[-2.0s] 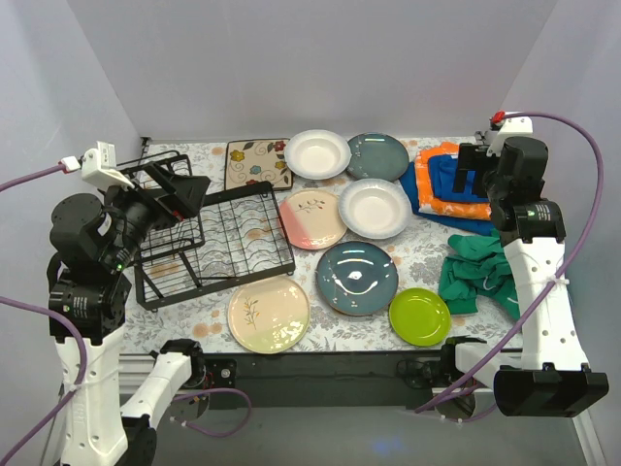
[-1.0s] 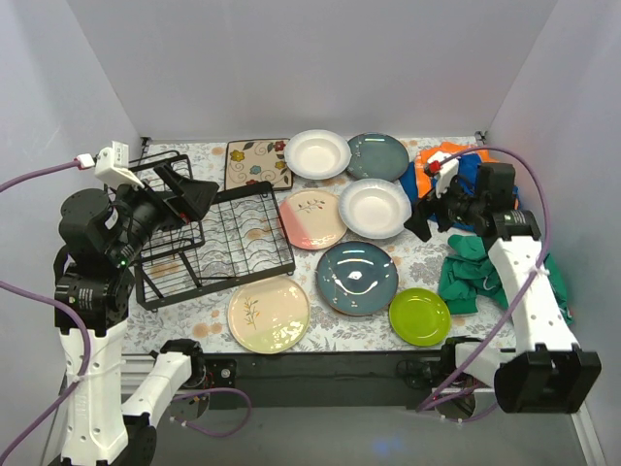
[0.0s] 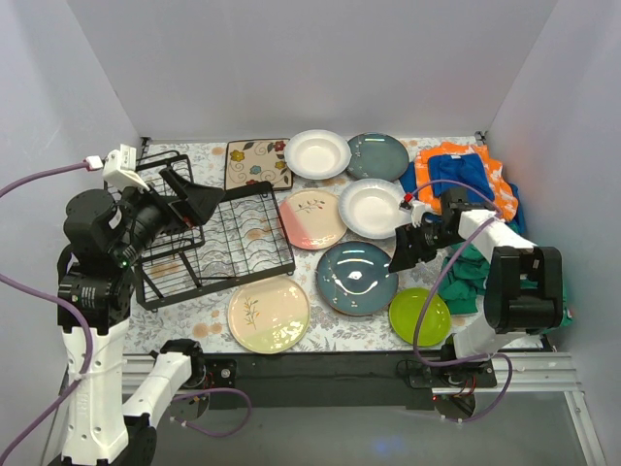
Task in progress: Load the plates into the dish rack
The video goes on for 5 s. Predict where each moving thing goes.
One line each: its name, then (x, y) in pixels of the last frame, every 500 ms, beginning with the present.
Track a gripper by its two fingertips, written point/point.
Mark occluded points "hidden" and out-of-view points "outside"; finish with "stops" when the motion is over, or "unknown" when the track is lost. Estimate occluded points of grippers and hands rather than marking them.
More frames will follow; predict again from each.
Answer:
dark teal plate with white blossoms: (356, 278) (355, 278) (353, 280) (357, 281) (361, 260) (360, 249) (360, 250) (359, 250) (353, 245) (326, 235) (314, 238)
robot's left gripper: (192, 198)/(222, 188) (196, 199)/(224, 188) (200, 199)/(228, 187) (213, 200)/(237, 191) (231, 205)/(251, 198) (267, 207)/(286, 203) (309, 230)/(331, 232) (336, 244)/(340, 245) (328, 236)/(331, 238) (300, 228)/(303, 230) (291, 230)/(294, 232)
robot's right gripper: (389, 269)/(402, 264) (383, 273)/(392, 272) (382, 274)/(383, 274) (385, 268)/(385, 268) (390, 247)/(390, 247) (390, 235)/(390, 235) (390, 233)/(390, 233) (388, 232)/(388, 232) (386, 234)/(389, 224) (388, 232)/(390, 215) (388, 233)/(391, 214)

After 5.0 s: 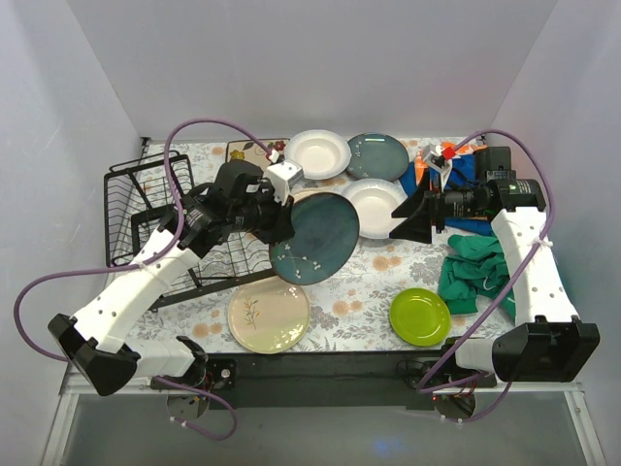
dark teal plate with white blossoms: (314, 239) (307, 223) (283, 186) (242, 146) (202, 118) (185, 112) (168, 121) (174, 134) (187, 140) (203, 143) (212, 147)
robot's left gripper: (291, 231)/(294, 233) (282, 214)/(286, 217) (254, 176)/(258, 180) (231, 140)/(235, 144) (180, 114)/(184, 116) (157, 102)/(162, 106) (135, 114)/(140, 118) (139, 127)/(143, 130) (157, 131)/(161, 135) (172, 135)/(176, 139) (185, 141)/(189, 145)
robot's right gripper: (388, 233)/(391, 214) (389, 233)/(391, 214) (389, 233)/(393, 214) (388, 228)/(393, 212) (388, 227)/(394, 212) (370, 227)/(371, 208) (316, 207)/(315, 188) (292, 197)/(290, 173) (262, 141)/(257, 107) (242, 148)/(236, 116) (233, 141)/(231, 135)

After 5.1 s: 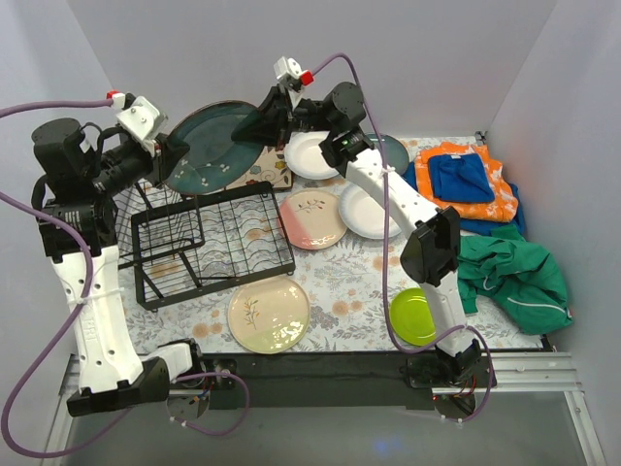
dark teal plate with white blossoms: (214, 148) (235, 165) (274, 166) (302, 160) (313, 166) (307, 184) (306, 177) (303, 171) (277, 168) (234, 155) (190, 142)
robot's left gripper: (185, 142)/(189, 146) (208, 162)/(211, 164) (212, 146)/(223, 153) (211, 139)/(217, 124) (265, 162)/(268, 133) (278, 184)/(285, 155) (285, 180)/(288, 171) (286, 164)/(287, 160) (266, 152)/(267, 148) (218, 113)/(218, 109) (151, 100)/(150, 94)
robot's right gripper: (231, 135)/(231, 134) (252, 155)/(252, 154) (287, 157)/(287, 156) (318, 151)/(319, 150) (331, 156)/(332, 154) (322, 172)/(323, 170) (317, 178)/(318, 176) (312, 184)/(326, 166) (319, 182)/(350, 151) (338, 179)/(374, 153) (352, 176)/(388, 159)

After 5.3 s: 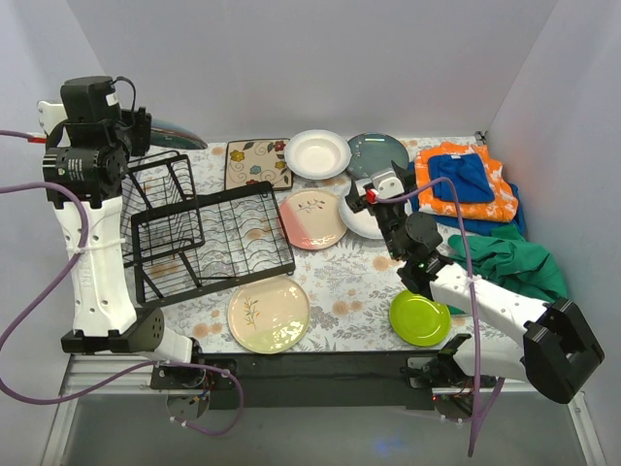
dark teal plate with white blossoms: (163, 134) (149, 152) (140, 153) (140, 154) (144, 163) (145, 160) (145, 156) (143, 150) (141, 148) (142, 148) (137, 151)
robot's left gripper: (145, 122)/(145, 117) (125, 138)/(125, 132) (117, 135)/(117, 130) (121, 137)/(121, 132) (125, 147)/(125, 142) (127, 145)/(127, 140) (126, 141)/(126, 136) (127, 137)/(127, 132) (113, 139)/(113, 133) (119, 138)/(119, 132) (114, 144)/(113, 139)
robot's right gripper: (354, 176)/(391, 161) (361, 176)/(396, 163) (366, 172)/(401, 160) (371, 163)/(405, 153) (374, 158)/(408, 148) (373, 158)/(407, 148) (371, 159)/(405, 148) (330, 206)/(345, 176) (307, 263)/(299, 229) (283, 266)/(274, 241) (280, 276)/(274, 260)

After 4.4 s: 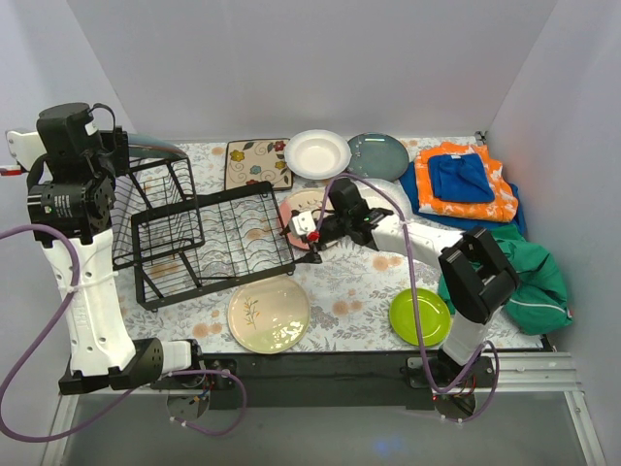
dark teal plate with white blossoms: (143, 148) (137, 150) (139, 151) (141, 151) (148, 146) (155, 139) (158, 137) (159, 135) (155, 136) (153, 142) (151, 144)
black wire dish rack: (199, 230) (199, 230) (200, 226) (201, 221) (204, 218) (206, 215) stops
robot's left gripper: (119, 138)/(119, 132) (115, 144)/(114, 138) (116, 146)/(115, 141) (116, 146)/(115, 140) (119, 145)/(118, 140) (135, 129)/(134, 124) (141, 119)/(141, 114) (139, 120)/(138, 115) (131, 121)/(131, 116) (132, 130)/(132, 125) (131, 133)/(130, 128)
robot's right gripper: (288, 264)/(279, 237) (279, 276)/(273, 258) (277, 273)/(276, 268) (276, 273)/(276, 273) (276, 277)/(277, 263) (269, 264)/(271, 232) (289, 244)/(294, 212) (291, 249)/(294, 217) (275, 265)/(274, 234) (263, 257)/(263, 226) (271, 280)/(268, 256)

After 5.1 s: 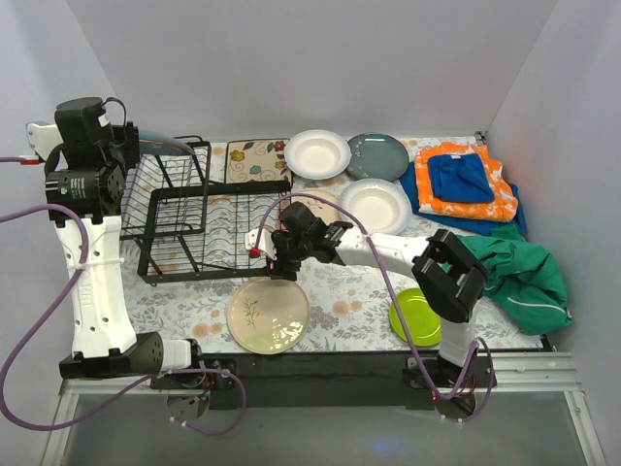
dark teal plate with white blossoms: (151, 144) (152, 143) (153, 142) (155, 141) (159, 137) (162, 133) (164, 133) stops
robot's left gripper: (131, 133)/(131, 128) (132, 133)/(132, 128) (134, 132)/(133, 127) (134, 130)/(134, 125) (142, 126)/(141, 121) (143, 121)/(143, 116) (143, 121)/(143, 116) (143, 122)/(143, 118) stops
robot's right gripper: (272, 278)/(270, 256) (275, 273)/(275, 270) (274, 273)/(274, 273) (271, 280)/(274, 260) (269, 253)/(276, 224) (278, 241)/(286, 213) (282, 239)/(291, 211) (283, 237)/(292, 209) (285, 239)/(293, 212) (285, 251)/(289, 223) (284, 276)/(281, 250)

